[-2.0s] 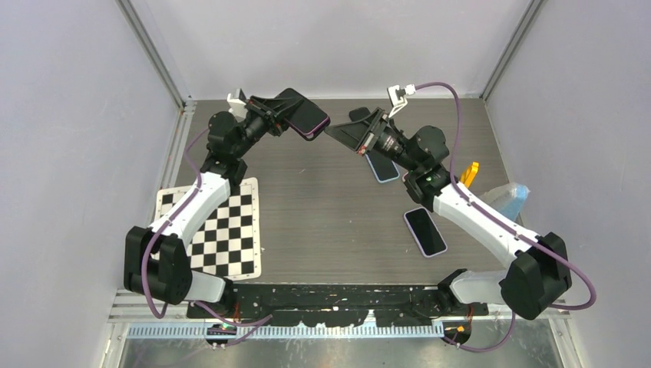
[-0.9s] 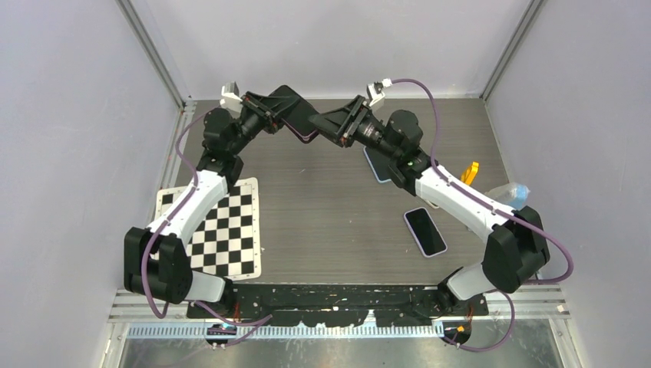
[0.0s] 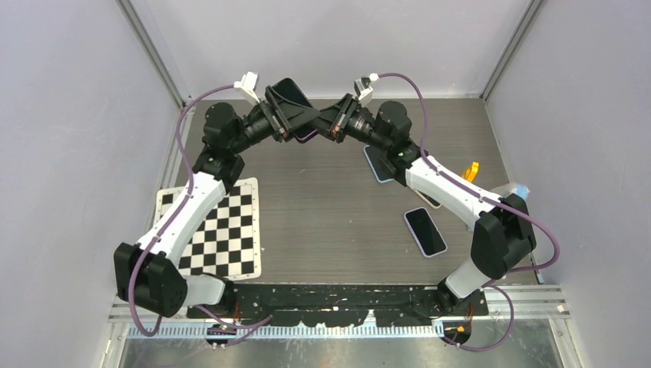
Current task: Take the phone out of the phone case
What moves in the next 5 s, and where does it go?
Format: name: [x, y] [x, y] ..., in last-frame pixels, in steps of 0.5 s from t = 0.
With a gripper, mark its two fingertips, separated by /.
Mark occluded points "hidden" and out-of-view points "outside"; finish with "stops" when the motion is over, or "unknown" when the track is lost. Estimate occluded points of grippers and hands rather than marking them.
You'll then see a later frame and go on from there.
purple-edged phone: [294, 110] [306, 85] [311, 75] [311, 77] [317, 83] [324, 100] [328, 125] [325, 126] [324, 130] stops
black phone case: [294, 110] [306, 85] [311, 75] [310, 78] [312, 86] [299, 109] [295, 130] [299, 135] stops
robot's left gripper: [311, 119]/[317, 109] [300, 113]/[306, 108] [308, 110]/[311, 105] [309, 105]/[311, 100] [310, 105]/[311, 105] [283, 122]/[284, 122] [288, 144]/[289, 144] [290, 146]/[295, 143] [287, 144]/[301, 135] [276, 145]/[297, 134] [270, 147]/[292, 135]
robot's right gripper: [303, 117]/[304, 118] [319, 89]/[319, 91] [319, 83]/[318, 85] [318, 87]/[317, 88] [321, 91]/[321, 93] [331, 103]/[331, 105] [329, 130]/[330, 132] [326, 132]/[327, 133] [320, 134]/[328, 143] [330, 142]/[351, 154] [374, 148]/[402, 149]

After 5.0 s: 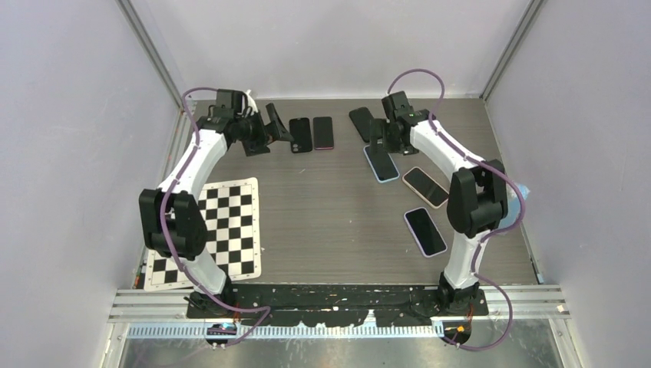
light blue phone case: [381, 163] [381, 163] [376, 176] [371, 190] [366, 204] [366, 204] [361, 198] [336, 169] [313, 169] [308, 168] [306, 170]
black phone: [381, 163] [381, 163] [376, 176] [371, 190] [366, 204] [366, 204] [361, 198] [336, 169] [313, 169] [308, 168] [306, 170]
robot's left gripper: [270, 149]/[292, 138] [270, 160]/[292, 149] [267, 155]/[289, 145] [261, 151]/[283, 142] [264, 152]/[285, 145] [260, 151]/[283, 143] [253, 148]/[278, 139] [293, 159]/[312, 150] [306, 158]/[318, 153] [307, 157]/[312, 155] [306, 162]/[311, 160]
robot's right gripper: [375, 154]/[403, 153] [375, 179]/[401, 173] [376, 178]/[395, 175] [364, 199]/[385, 196] [356, 210]/[383, 207] [356, 206]/[378, 203] [355, 203]/[376, 201] [326, 172]/[345, 171] [303, 172]/[321, 170] [298, 172]/[317, 171] [297, 174]/[315, 174]

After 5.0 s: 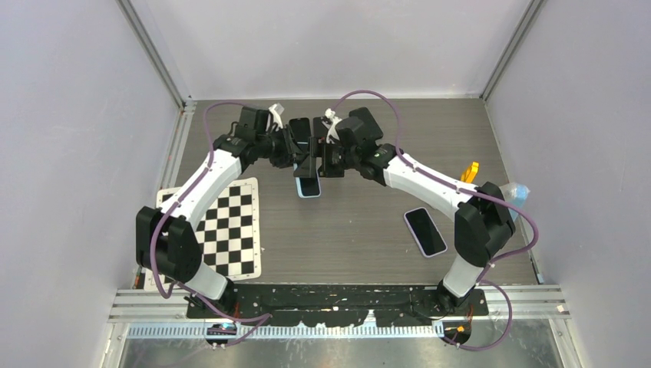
light blue phone case: [306, 170] [302, 158] [298, 124] [302, 93] [302, 94] [300, 98] [300, 106] [302, 114] [300, 122] [296, 130] [297, 133]
black phone: [306, 170] [302, 158] [298, 124] [302, 93] [302, 94] [300, 98] [300, 105] [302, 113] [300, 121] [296, 130] [297, 133]
robot's left gripper: [306, 162]/[310, 160] [304, 158]/[306, 157] [299, 112]/[301, 110] [298, 81]/[298, 79] [298, 83]/[298, 81] [296, 88]/[296, 86] [296, 98]/[295, 95] [298, 106]/[297, 103] [295, 107]/[296, 105] [297, 118]/[298, 117] [301, 121]/[301, 120]
robot's right gripper: [297, 174]/[315, 174] [306, 170]/[326, 170] [329, 140]/[340, 142] [307, 143]/[312, 143] [305, 127]/[308, 129] [304, 126]/[304, 126] [303, 129]/[305, 129] [306, 135]/[312, 133] [334, 135]/[347, 131] [320, 156]/[325, 154] [317, 163]/[322, 159]

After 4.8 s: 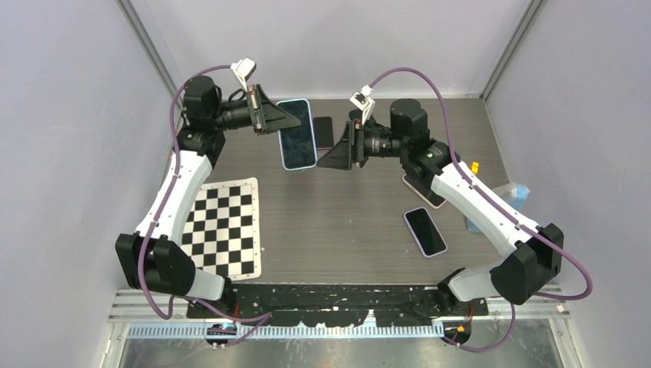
light blue phone case: [297, 134] [297, 131] [298, 122] [295, 111] [297, 115] [295, 115] [293, 116] [292, 116] [290, 116] [285, 113] [281, 111]
black phone: [297, 134] [297, 131] [298, 122] [295, 111] [297, 115] [295, 114] [293, 115] [292, 114] [290, 114] [285, 111] [281, 107]
robot's left gripper: [300, 122]/[301, 121] [302, 119]/[302, 118] [304, 109]/[304, 108] [300, 98]/[300, 97] [303, 104]/[302, 102] [296, 99]/[296, 96] [289, 104]/[288, 101] [286, 110]/[285, 107] [286, 111]/[285, 108] [282, 109]/[281, 105] [272, 101]/[270, 99]
robot's right gripper: [318, 163]/[325, 159] [317, 159]/[318, 157] [316, 151]/[316, 151] [320, 136]/[320, 136] [341, 144]/[341, 144] [316, 144]/[328, 137] [300, 133]/[309, 135] [297, 134]/[306, 136] [298, 130]/[303, 132] [297, 123]/[299, 125] [296, 126]/[296, 127]

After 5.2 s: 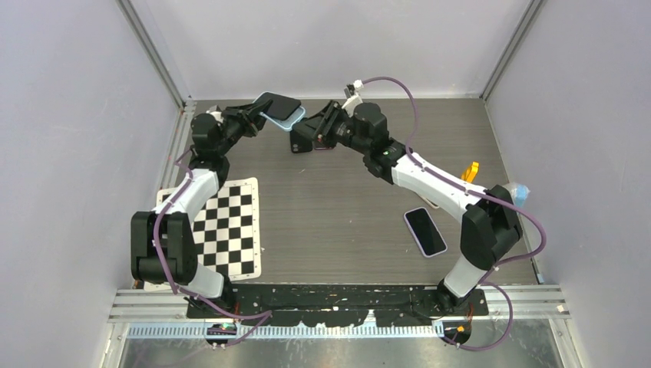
light blue phone case: [281, 112] [292, 115] [291, 117] [291, 119] [291, 116] [292, 115] [300, 110] [311, 94] [308, 93] [305, 99] [280, 116]
black phone: [280, 106] [292, 113] [291, 116] [291, 118] [291, 115] [292, 114] [300, 110] [311, 93] [308, 92] [305, 98] [301, 108]
robot's left gripper: [273, 103]/[271, 100] [286, 107]/[284, 104] [287, 111]/[286, 108] [287, 112]/[285, 109] [286, 110]/[285, 107] [294, 106]/[294, 104] [292, 117]/[290, 109] [289, 123]/[290, 117] [302, 124]/[305, 119] [302, 115]/[303, 113] [273, 130]/[274, 130]
robot's right gripper: [295, 126]/[300, 130] [303, 135]/[306, 134] [300, 125]/[301, 124] [300, 125]/[303, 126] [302, 122]/[306, 126] [299, 123]/[301, 127] [302, 120]/[303, 121] [317, 99]/[317, 100] [313, 97]/[312, 99] [309, 101]/[309, 103] [305, 118]/[305, 120]

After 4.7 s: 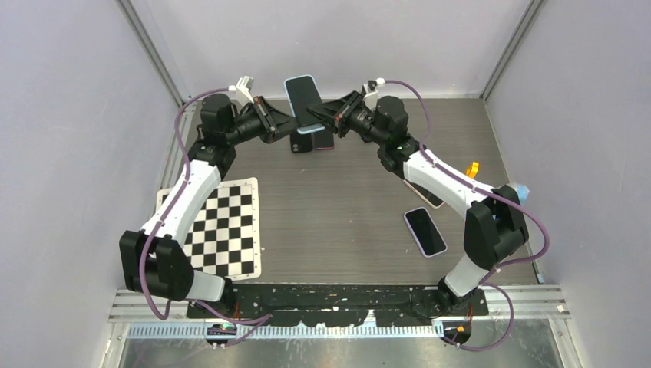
light blue phone case: [304, 105] [258, 127] [245, 138] [249, 145] stops
black phone: [304, 103] [298, 114] [284, 134] [271, 147] [268, 142] [270, 145] stops
robot's left gripper: [301, 123]/[301, 122] [257, 141]/[258, 140] [244, 148]/[245, 147] [243, 156]/[246, 154] [223, 167]/[238, 160] [212, 150]/[237, 138] [218, 154]/[243, 141] [229, 165]/[253, 151] [229, 155]/[252, 141] [221, 144]/[246, 131] [221, 143]/[246, 131]
robot's right gripper: [308, 109]/[308, 110] [305, 121]/[306, 122] [283, 141]/[285, 142] [275, 152]/[276, 153] [268, 149]/[270, 150] [265, 150]/[282, 156] [275, 155]/[299, 157] [358, 126]/[385, 130] [368, 151]/[393, 148] [362, 137]/[386, 136] [362, 138]/[382, 135]

